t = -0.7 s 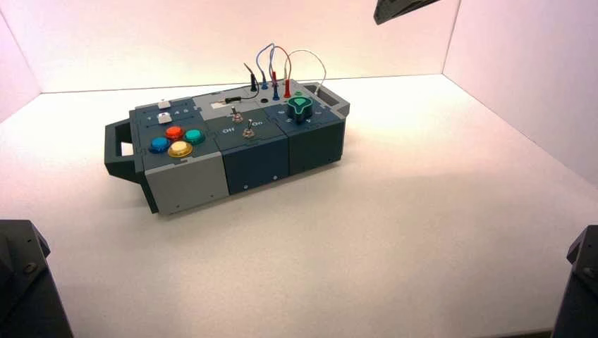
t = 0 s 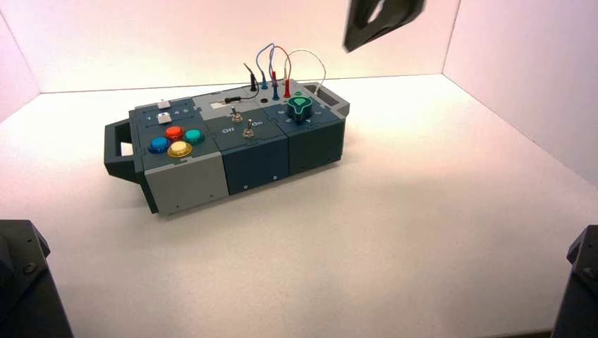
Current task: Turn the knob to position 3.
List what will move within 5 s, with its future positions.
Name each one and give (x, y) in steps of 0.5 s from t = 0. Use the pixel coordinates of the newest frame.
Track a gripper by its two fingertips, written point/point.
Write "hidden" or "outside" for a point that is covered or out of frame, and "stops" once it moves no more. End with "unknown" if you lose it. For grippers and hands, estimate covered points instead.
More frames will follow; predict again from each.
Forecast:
robot's right gripper: (354, 38)/(354, 37) (313, 91)/(313, 91) (282, 92)/(283, 92) (284, 111)/(284, 111) (296, 120)/(296, 119) (295, 112)/(295, 112) (296, 117)/(296, 117) (303, 114)/(303, 114) (301, 110)/(301, 110) (308, 108)/(309, 108) (312, 107)/(312, 106)

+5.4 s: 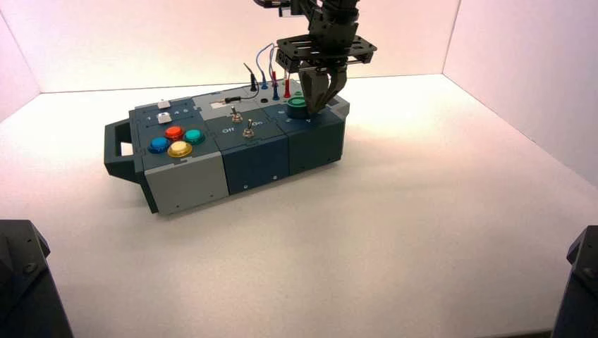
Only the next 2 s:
robot's right gripper: (310, 106)/(311, 106) (309, 107)/(309, 107) (308, 106)/(309, 106) (307, 96)/(308, 96) (309, 70)/(309, 70)

